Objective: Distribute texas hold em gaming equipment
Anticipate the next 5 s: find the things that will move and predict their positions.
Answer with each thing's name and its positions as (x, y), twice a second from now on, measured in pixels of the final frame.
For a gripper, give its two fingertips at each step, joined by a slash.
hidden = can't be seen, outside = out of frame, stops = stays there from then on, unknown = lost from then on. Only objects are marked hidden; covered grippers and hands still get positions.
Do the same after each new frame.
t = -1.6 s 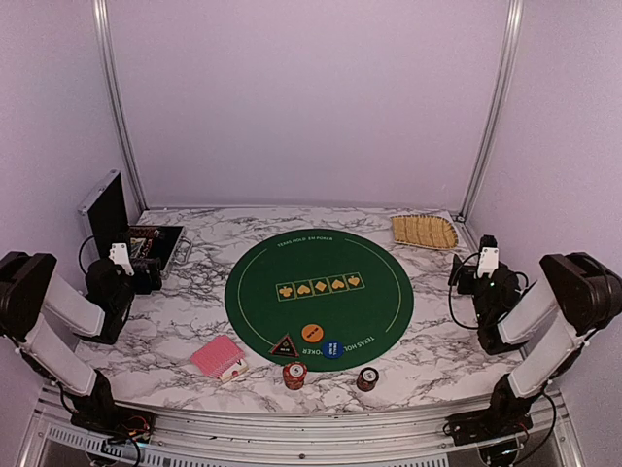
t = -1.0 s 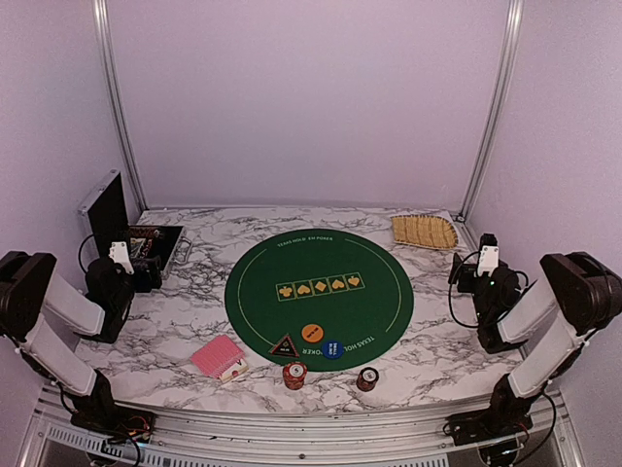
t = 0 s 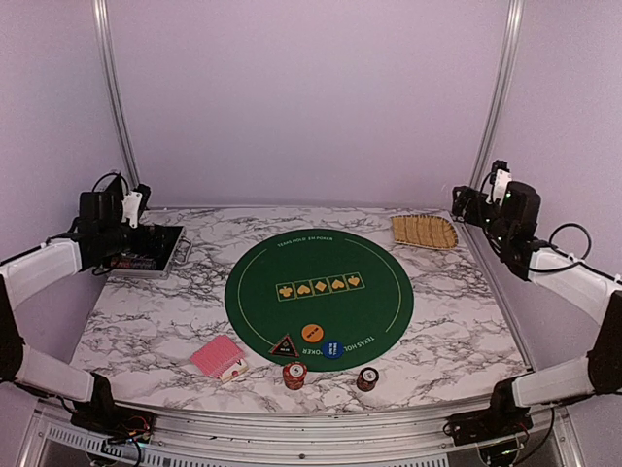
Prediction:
black and red triangular all-in marker: (285, 347) (285, 347) (285, 347) (285, 347) (285, 347) (274, 341) (262, 332) (243, 305) stops
robot's left gripper: (143, 228)/(172, 234) (142, 246)/(169, 255) (141, 249)/(168, 258) (143, 250)/(169, 259) (143, 245)/(169, 253) stops
robot's right gripper: (451, 189)/(482, 199) (311, 264)/(340, 248) (269, 339)/(291, 317) (276, 350)/(293, 331) (281, 358)/(295, 341) (282, 353)/(290, 343) (267, 341)/(274, 333) (249, 312)/(257, 306) (268, 312)/(293, 296) (305, 337)/(328, 322) (303, 345)/(323, 331)

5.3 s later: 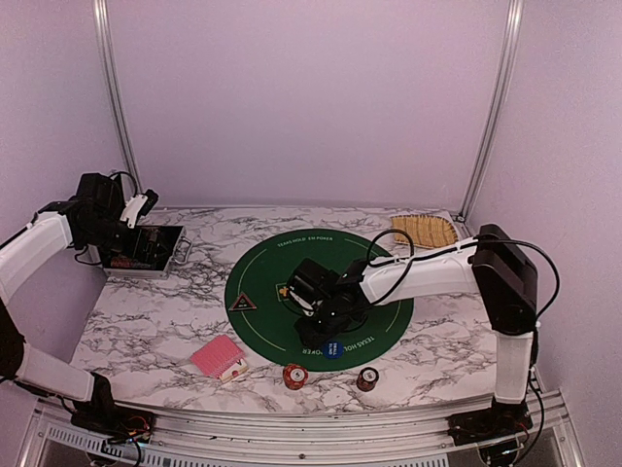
orange big blind button: hidden (307, 333) (307, 333) hidden hidden hidden hidden (321, 269) (321, 269) hidden hidden
robot's right gripper: (303, 342)/(320, 331) (308, 325)/(318, 319) (306, 310)/(326, 300) (298, 336)/(323, 322) (300, 339)/(320, 327) (303, 333)/(319, 324) (310, 310)/(323, 303) (311, 275)/(321, 270) (309, 257)/(323, 251) (313, 273)/(334, 264) (317, 278)/(328, 274)

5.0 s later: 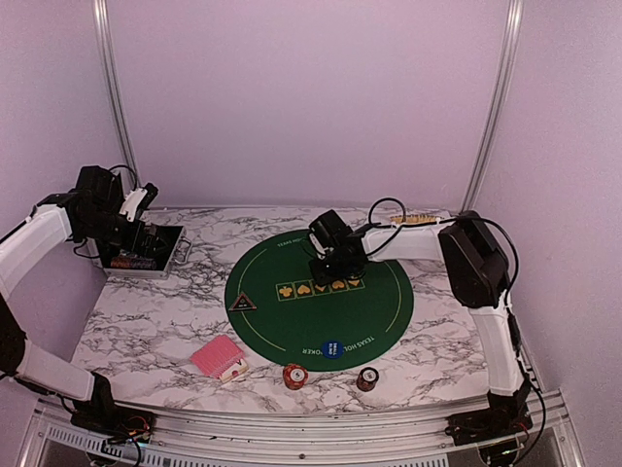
robot's right gripper: (317, 278)/(328, 274) (314, 264)/(323, 262) (309, 261)/(323, 258) (314, 302)/(340, 288) (317, 343)/(339, 325) (322, 350)/(340, 335) (325, 350)/(344, 335) (319, 351)/(339, 336) (323, 353)/(340, 340) (352, 346)/(370, 335) (366, 345)/(383, 334)

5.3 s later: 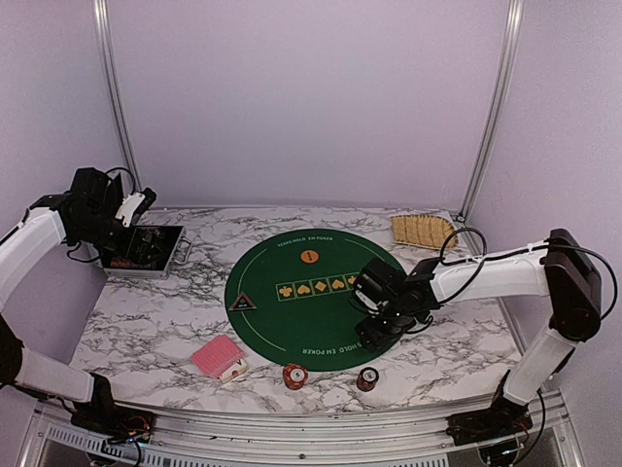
robot's right gripper: (363, 344)/(388, 328) (345, 320)/(378, 301) (289, 359)/(317, 324) (289, 392)/(306, 359) (286, 389)/(300, 362) (285, 379)/(297, 358) (285, 384)/(297, 362) (289, 382)/(297, 366) (291, 379)/(299, 364) (307, 347)/(317, 334) (372, 323)/(385, 315)

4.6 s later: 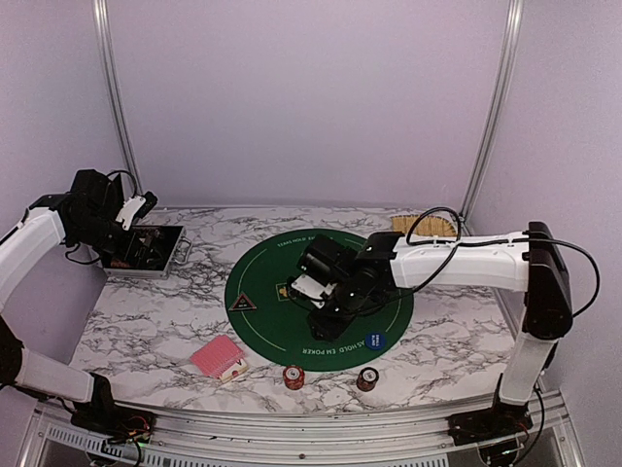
robot's right gripper: (315, 336)/(326, 325) (378, 323)/(391, 316) (387, 320)/(400, 315) (390, 327)/(403, 321) (387, 321)/(408, 312) (311, 308)/(341, 285) (285, 380)/(307, 348) (285, 390)/(302, 361) (288, 388)/(299, 368) (289, 385)/(297, 371) (288, 356)/(297, 343)

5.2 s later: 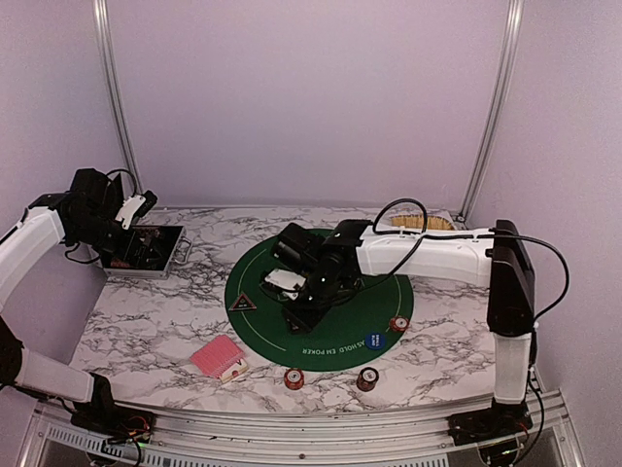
robot's right gripper: (292, 331)/(302, 320) (320, 257)/(332, 251) (330, 254)/(342, 250) (325, 257)/(341, 252) (322, 246)/(344, 238) (278, 328)/(303, 301) (282, 384)/(301, 355) (285, 392)/(301, 367) (289, 391)/(298, 375) stops

